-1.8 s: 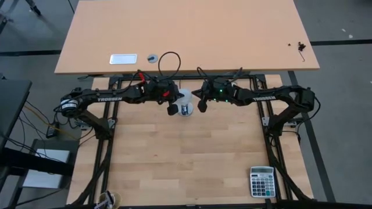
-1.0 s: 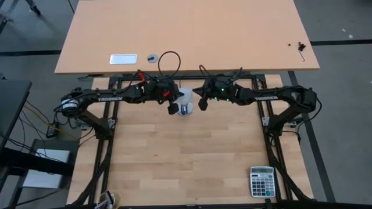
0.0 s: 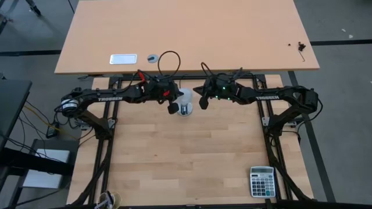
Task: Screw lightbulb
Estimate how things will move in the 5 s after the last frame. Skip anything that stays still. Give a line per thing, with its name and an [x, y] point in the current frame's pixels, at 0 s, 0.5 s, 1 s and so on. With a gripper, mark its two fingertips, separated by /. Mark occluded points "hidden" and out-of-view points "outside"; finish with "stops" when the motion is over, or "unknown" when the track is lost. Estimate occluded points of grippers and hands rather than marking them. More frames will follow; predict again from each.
robot's right gripper: [193, 90]/[193, 89] [192, 89]/[192, 89] [193, 88]/[193, 88] [191, 91]/[191, 90] [191, 97]/[191, 97] [189, 91]/[189, 91] [189, 101]/[189, 100] [189, 93]/[189, 93] [189, 97]/[189, 97] [189, 96]/[189, 95] [189, 94]/[189, 94]

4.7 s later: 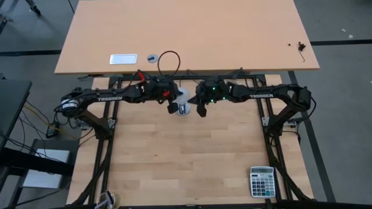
robot's right gripper: [188, 102]/[188, 102] [190, 91]/[190, 91] [188, 100]/[188, 100] [189, 92]/[189, 91] [187, 96]/[187, 96] [189, 91]/[189, 91] [188, 100]/[188, 99] [190, 93]/[190, 93] [188, 103]/[188, 103] [190, 95]/[190, 94] [189, 99]/[189, 99]

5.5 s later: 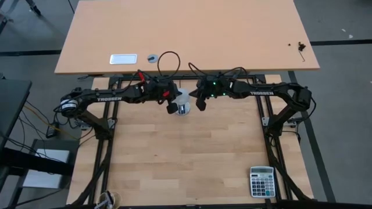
robot's left gripper: [182, 94]/[182, 94] [182, 94]/[182, 94] [181, 94]/[181, 94] [181, 94]/[181, 94] [181, 94]/[181, 94] [181, 94]/[181, 94] [182, 95]/[182, 95] [181, 94]/[181, 94] [179, 93]/[179, 93] [179, 91]/[179, 91] [174, 91]/[174, 91]

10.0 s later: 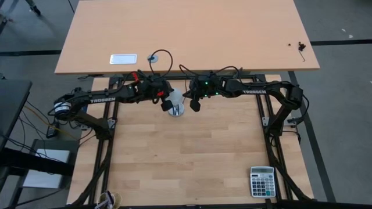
robot's left gripper: [173, 90]/[173, 90] [173, 90]/[173, 90] [174, 88]/[174, 88] [175, 83]/[175, 83] [167, 91]/[167, 91] [170, 96]/[170, 96] [169, 95]/[169, 95] [169, 95]/[169, 95] [168, 92]/[168, 92] [166, 92]/[166, 92] [162, 104]/[162, 104]
robot's right gripper: [183, 96]/[183, 96] [180, 103]/[180, 102] [182, 96]/[182, 96] [182, 95]/[182, 95] [183, 94]/[183, 94] [183, 95]/[183, 94] [183, 95]/[183, 95] [181, 95]/[182, 95] [181, 104]/[181, 104] [182, 94]/[183, 93] [184, 93]/[184, 92]

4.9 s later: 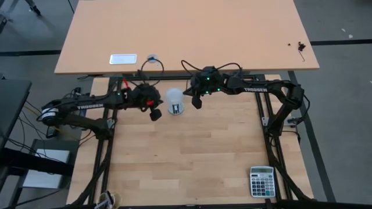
robot's left gripper: [163, 101]/[163, 101] [167, 107]/[167, 107] [170, 107]/[170, 107] [171, 93]/[171, 93] stops
robot's right gripper: [183, 93]/[183, 93] [183, 96]/[183, 95] [183, 91]/[183, 91] [183, 95]/[183, 95] [184, 95]/[184, 95] [182, 96]/[182, 96] [182, 95]/[182, 95] [182, 97]/[182, 97] [181, 103]/[181, 102] [183, 98]/[183, 98] [182, 100]/[182, 100]

